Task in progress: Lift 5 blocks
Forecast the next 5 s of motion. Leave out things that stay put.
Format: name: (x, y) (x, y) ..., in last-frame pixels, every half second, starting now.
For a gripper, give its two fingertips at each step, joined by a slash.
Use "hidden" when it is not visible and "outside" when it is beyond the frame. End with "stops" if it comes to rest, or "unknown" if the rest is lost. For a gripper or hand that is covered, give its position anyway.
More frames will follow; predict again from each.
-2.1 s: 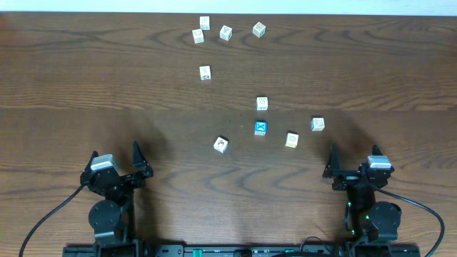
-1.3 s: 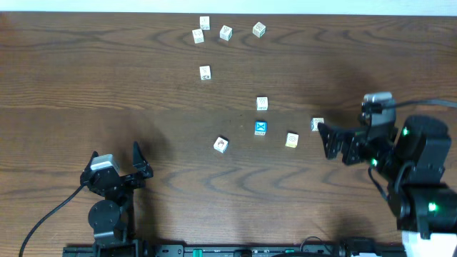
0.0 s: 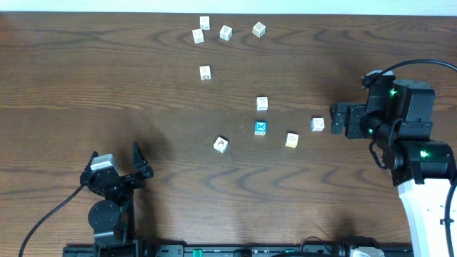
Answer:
robot's right gripper: (332, 107)/(371, 107) (331, 108)/(370, 107) (331, 108)/(370, 108) (330, 106)/(368, 106) (321, 123)/(353, 125) (314, 124)/(345, 127) (302, 122)/(331, 120) (305, 119)/(331, 117) (309, 122)/(323, 121) (313, 121)/(319, 121) (310, 120)/(317, 120)

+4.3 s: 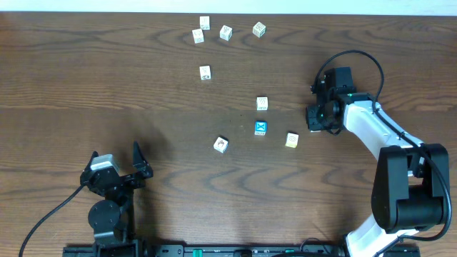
white picture block: (316, 125) hidden hidden hidden hidden hidden hidden hidden hidden (266, 153) (266, 153)
robot's right gripper: (313, 121)/(319, 121) (312, 122)/(319, 122) (314, 109)/(322, 109) (286, 134)/(293, 132) (280, 157)/(287, 158) (272, 157)/(279, 157) (265, 154)/(272, 153) (259, 153)/(271, 152) (254, 151)/(273, 150) (256, 132)/(263, 130) (283, 118)/(288, 117)

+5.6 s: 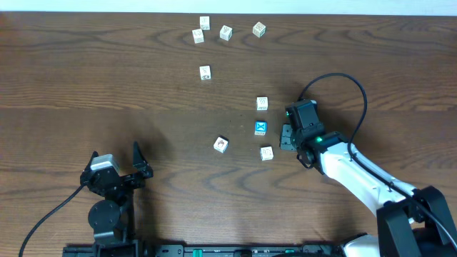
robot's right gripper: (286, 132)/(301, 134) (289, 137)/(299, 140) (291, 138)/(297, 140) (285, 135)/(304, 140) (283, 135)/(303, 138) (284, 129)/(308, 131) (278, 127)/(299, 129) (278, 130)/(295, 131) (277, 132)/(293, 132) stops

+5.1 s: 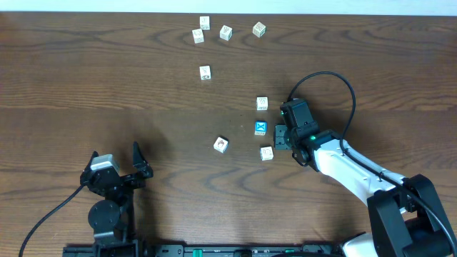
robot's right gripper: (279, 132)/(292, 133) (278, 134)/(293, 134) (278, 134)/(292, 134) (279, 134)/(291, 134) (280, 134)/(290, 134) (279, 139)/(286, 139) (284, 151)/(290, 150) (280, 152)/(287, 152) (273, 149)/(279, 149) (269, 154)/(280, 153) (267, 156)/(282, 155)

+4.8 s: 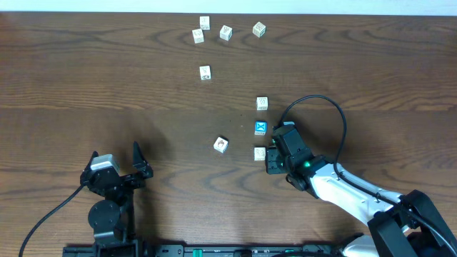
robot's right gripper: (267, 156)/(281, 155) (270, 152)/(289, 151) (262, 146)/(291, 142) (250, 120)/(269, 119) (254, 127)/(267, 127) (257, 126)/(264, 127) (273, 123)/(281, 124) (287, 139)/(295, 139) (286, 148)/(293, 148) (281, 150)/(289, 150) (278, 151)/(285, 150)

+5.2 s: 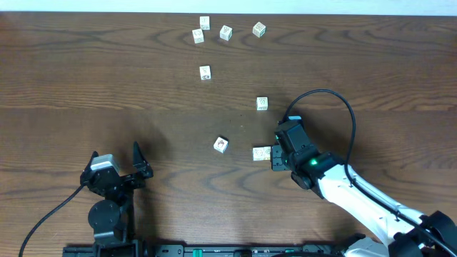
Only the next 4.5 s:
robot's right gripper: (278, 151)/(285, 150) (279, 151)/(287, 151) (282, 151)/(289, 151) (282, 151)/(290, 151) (281, 152)/(291, 152) (280, 153)/(292, 153) (278, 150)/(292, 150) (279, 149)/(294, 149) (270, 129)/(291, 128) (255, 95)/(284, 94)

